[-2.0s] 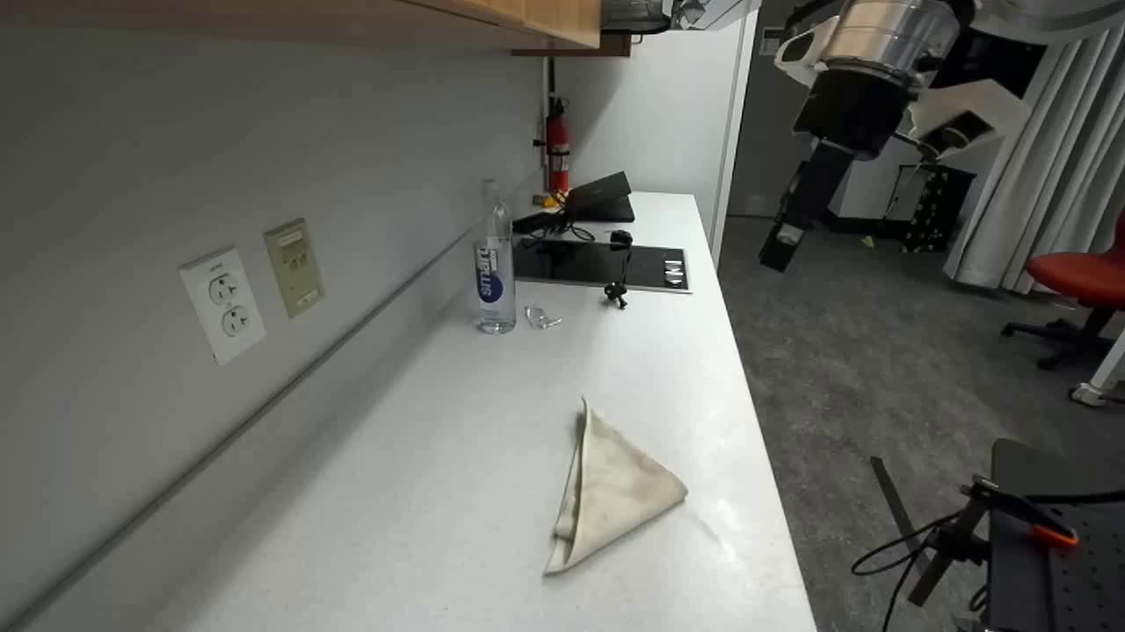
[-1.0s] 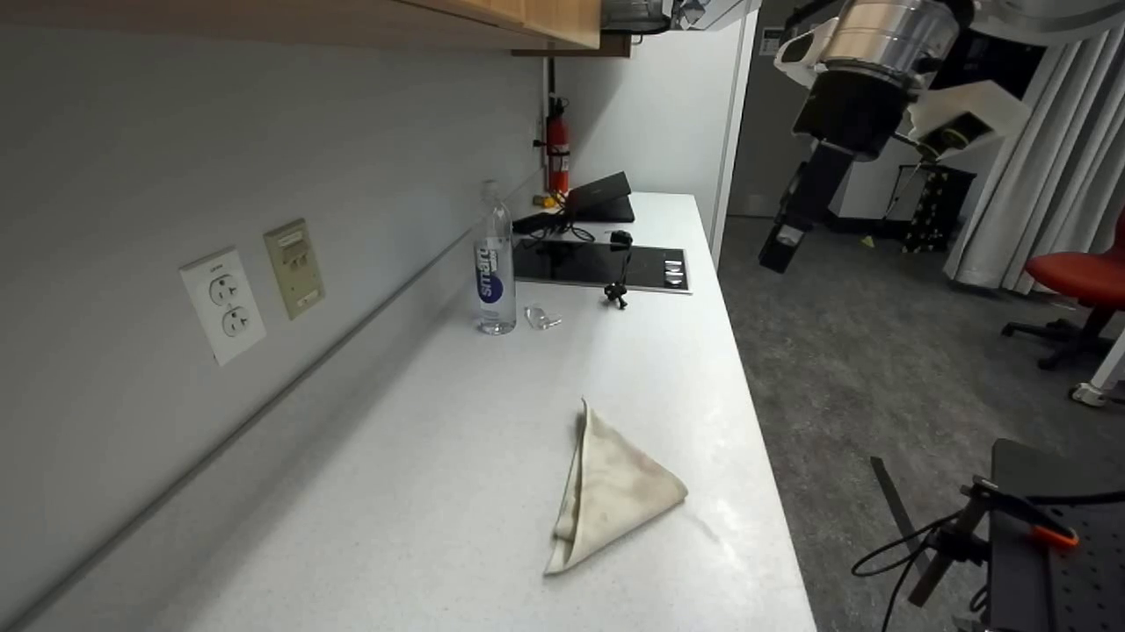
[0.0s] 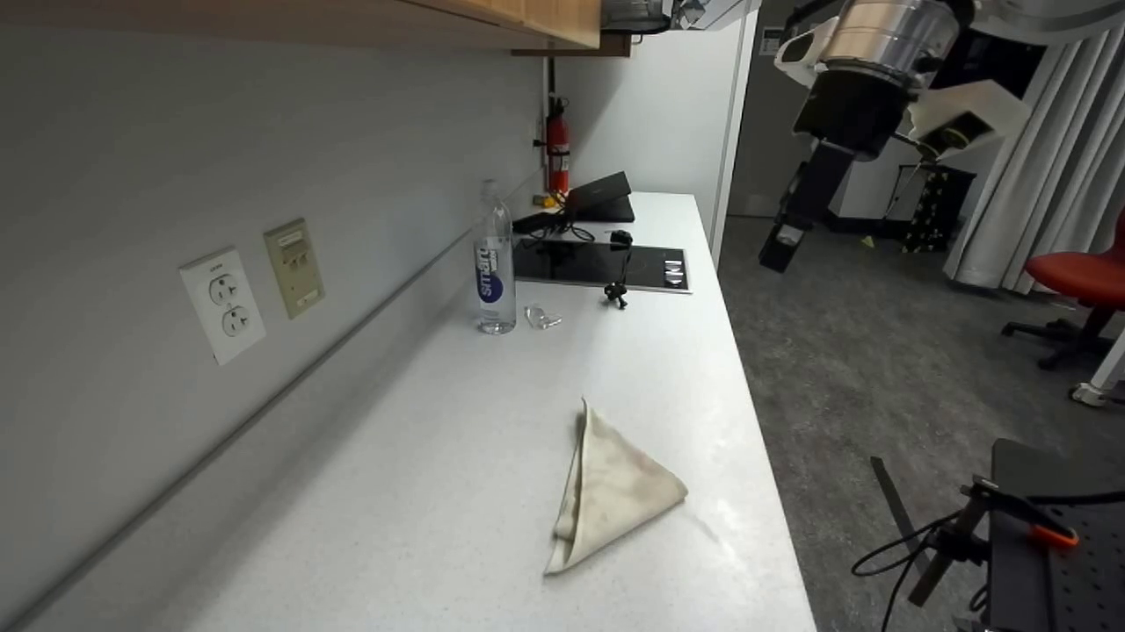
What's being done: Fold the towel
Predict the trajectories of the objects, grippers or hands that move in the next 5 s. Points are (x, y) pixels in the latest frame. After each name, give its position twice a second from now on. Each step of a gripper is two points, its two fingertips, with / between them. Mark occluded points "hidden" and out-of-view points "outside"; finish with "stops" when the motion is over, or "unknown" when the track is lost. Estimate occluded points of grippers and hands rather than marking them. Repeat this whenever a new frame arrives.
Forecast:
gripper: (769, 261)/(771, 269) (769, 261)/(771, 269) (769, 271)/(773, 282) (770, 281)/(774, 294) (768, 303)/(775, 321) (759, 369)/(780, 406) (734, 443)/(778, 502) (725, 445)/(768, 504) (681, 449)/(720, 518) (632, 476)/(664, 553) (629, 478)/(661, 555)

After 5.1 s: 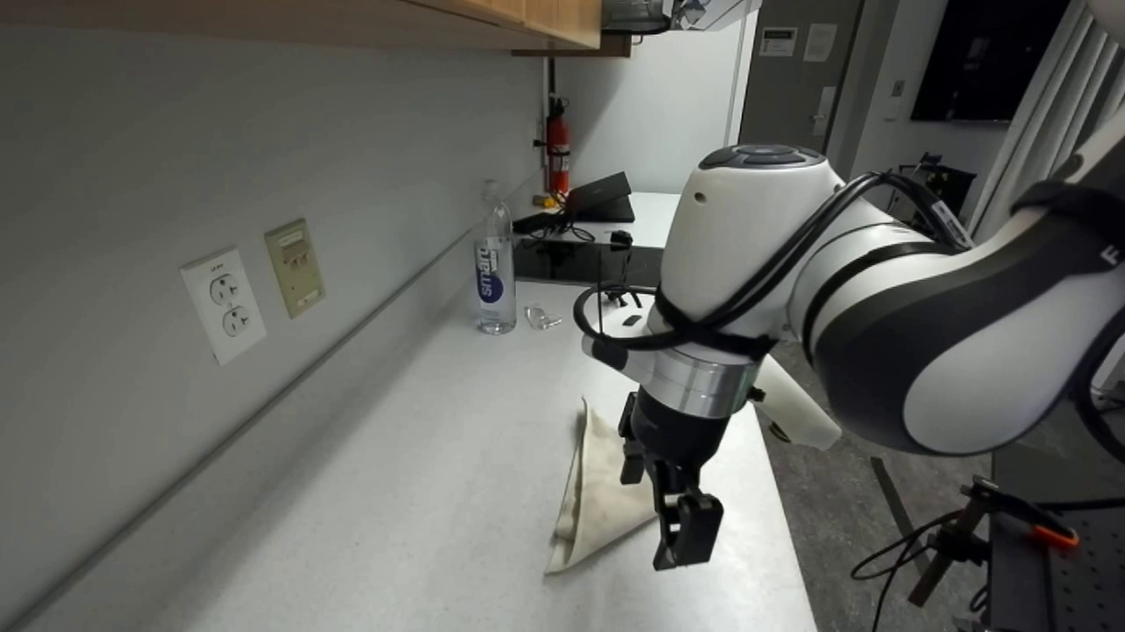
beige towel: (608, 490) (608, 490) (608, 490) (608, 490) (608, 491) (609, 497) (611, 513) (614, 540) (619, 549) (622, 538) (610, 539)
gripper: (630, 482)/(662, 560) (627, 507)/(659, 585) (602, 515)/(630, 592) (586, 518)/(612, 591) (574, 510)/(596, 581) (578, 516)/(589, 553) (587, 578)/(588, 582) (591, 611)/(591, 615) (602, 533)/(602, 536) (611, 509)/(612, 512) (577, 511)/(577, 514)

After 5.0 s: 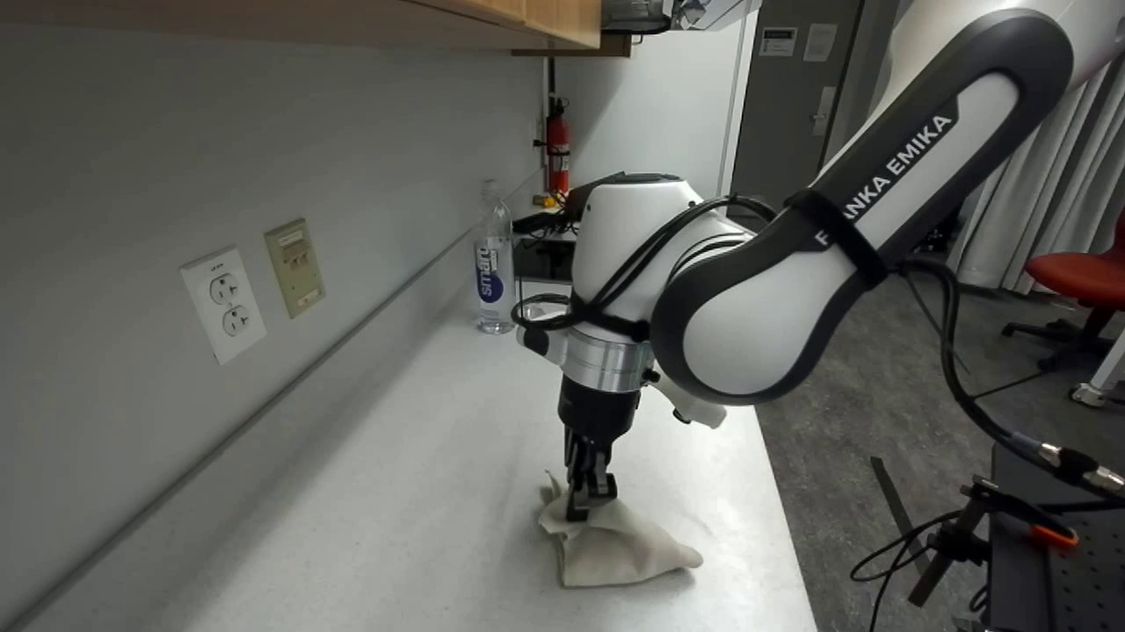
gripper: (577, 511)/(577, 514) (564, 495)/(570, 516) (547, 456)/(569, 515) (519, 412)/(549, 479) (528, 450)/(560, 528) (570, 432)/(598, 513) (634, 439)/(654, 512) (634, 448)/(649, 515) (619, 456)/(630, 520) (590, 436)/(600, 498) (572, 429)/(581, 494)

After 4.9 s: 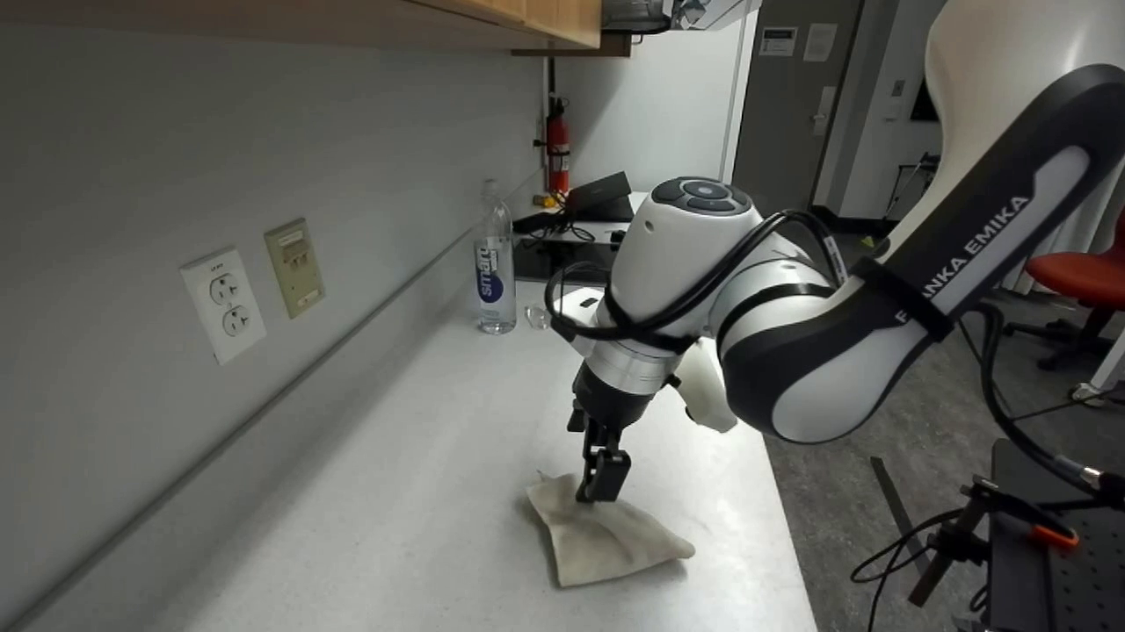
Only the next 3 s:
gripper: (575, 431)/(585, 495) (572, 414)/(585, 486) (611, 391)/(638, 483) (658, 368)/(700, 476) (702, 342)/(760, 461) stops

